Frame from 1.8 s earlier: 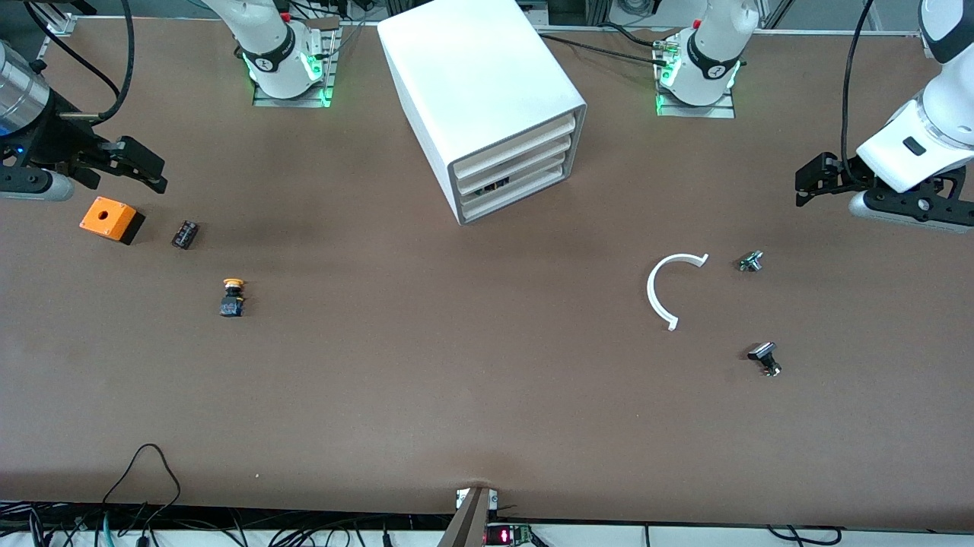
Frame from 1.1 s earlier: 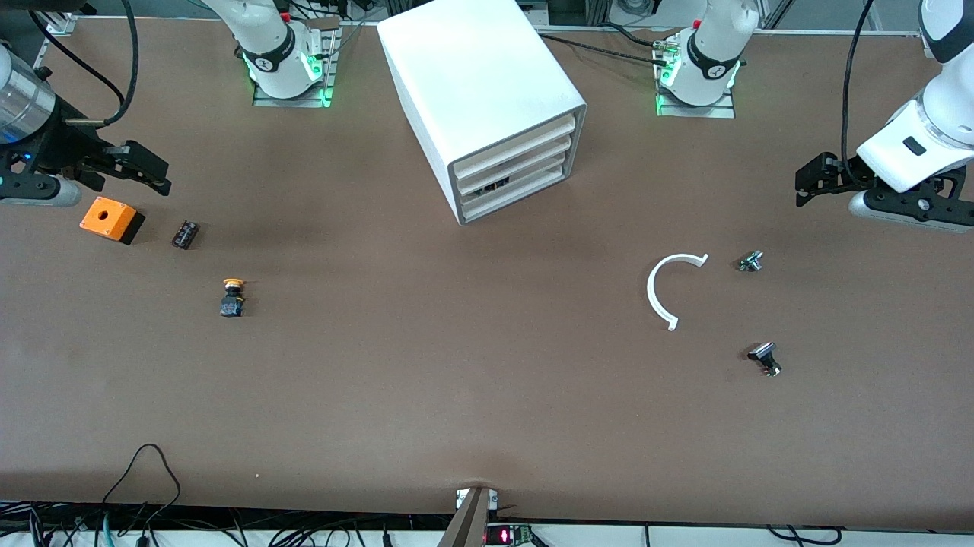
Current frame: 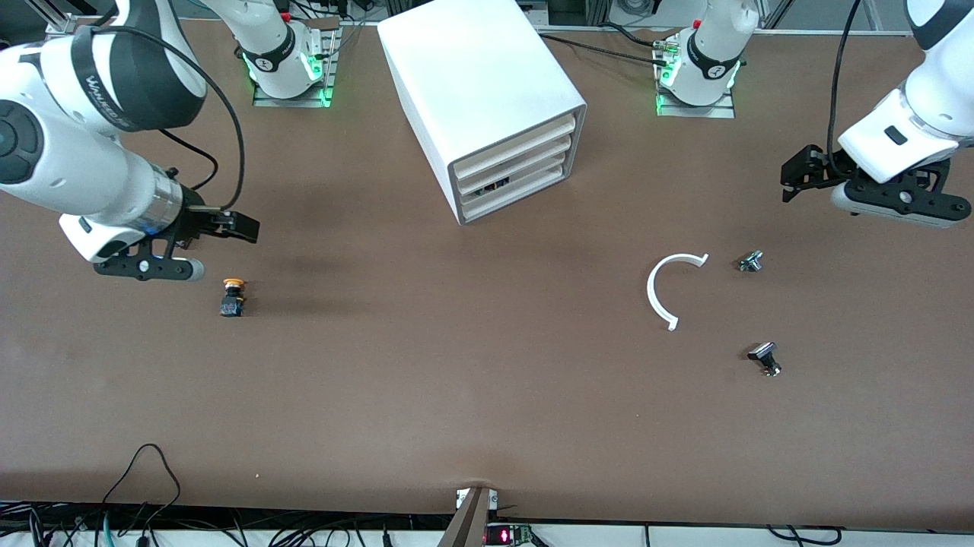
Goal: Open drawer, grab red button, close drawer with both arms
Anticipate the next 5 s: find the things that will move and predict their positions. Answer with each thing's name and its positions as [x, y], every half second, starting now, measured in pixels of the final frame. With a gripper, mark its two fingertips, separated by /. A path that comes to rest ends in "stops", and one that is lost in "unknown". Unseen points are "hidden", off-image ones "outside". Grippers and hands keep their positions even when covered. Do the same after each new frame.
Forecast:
white drawer: [499, 141] [499, 141] [499, 141] [499, 141] [499, 141] [499, 141] [499, 141] [500, 143] [512, 165] [522, 186] [524, 188]
robot's left gripper: [785, 197]/[847, 210] [714, 167]/[759, 185] [624, 165]/[655, 188] [588, 164]/[602, 186] [567, 158]/[576, 177] [561, 155]/[567, 172] [543, 151]/[548, 166] [540, 151]/[541, 155] [557, 184]/[558, 188] [563, 208]/[566, 213] [585, 218]/[602, 236]
robot's right gripper: [201, 235]/[253, 239] [241, 250]/[291, 260] [286, 249]/[334, 264] [334, 238]/[381, 258] [376, 226]/[420, 249] [401, 214]/[444, 238] [424, 203]/[464, 230] [442, 204]/[481, 233] [454, 212]/[491, 244] [489, 215]/[518, 251] [511, 205]/[532, 244]

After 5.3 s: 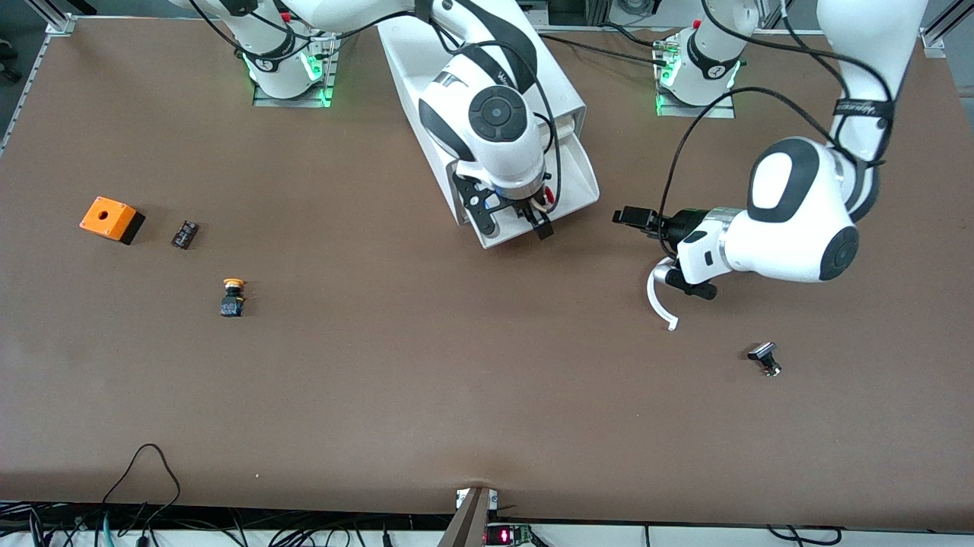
white drawer: [524, 188] [524, 188] [524, 188] [524, 188] [524, 188] [524, 188] [524, 188] [524, 188] [518, 178] [507, 156] [500, 143]
red push button: [533, 202] [533, 202] [533, 202] [527, 203] [482, 222] [420, 247] [358, 271] [295, 295] [278, 300] stops
robot's left gripper: [613, 217]/[644, 231] [662, 223]/[710, 232] [738, 236]/[795, 240] [736, 246]/[792, 239] [731, 246]/[786, 239] [673, 279]/[723, 274] [563, 274]/[605, 264] [539, 246]/[580, 237] [528, 223]/[568, 215] [516, 199]/[556, 194] [505, 181]/[545, 179]
robot's right gripper: [520, 193]/[542, 231] [518, 183]/[539, 218] [520, 190]/[535, 215] [525, 196]/[535, 212] [480, 225]/[494, 239] [393, 258]/[415, 262] [328, 279]/[349, 281] [283, 304]/[303, 303] [260, 309]/[279, 307] [263, 310]/[281, 308] [258, 314]/[288, 311]

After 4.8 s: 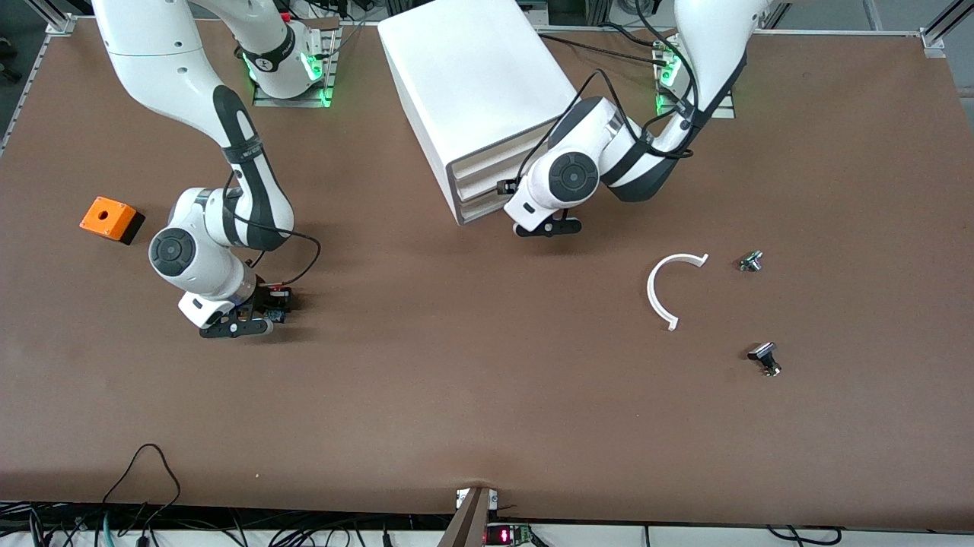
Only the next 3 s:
robot's left gripper: [508, 186]/[548, 184] [503, 179]/[543, 177] [507, 190]/[548, 187] [558, 208]/[608, 208] [690, 235]/[743, 238] [763, 213]/[823, 222] [799, 192]/[859, 198]
robot's right gripper: [263, 312]/[285, 310] [240, 318]/[283, 314] [209, 314]/[256, 304] [172, 275]/[224, 269] [131, 218]/[187, 217] [105, 177]/[165, 179] [98, 168]/[159, 170]

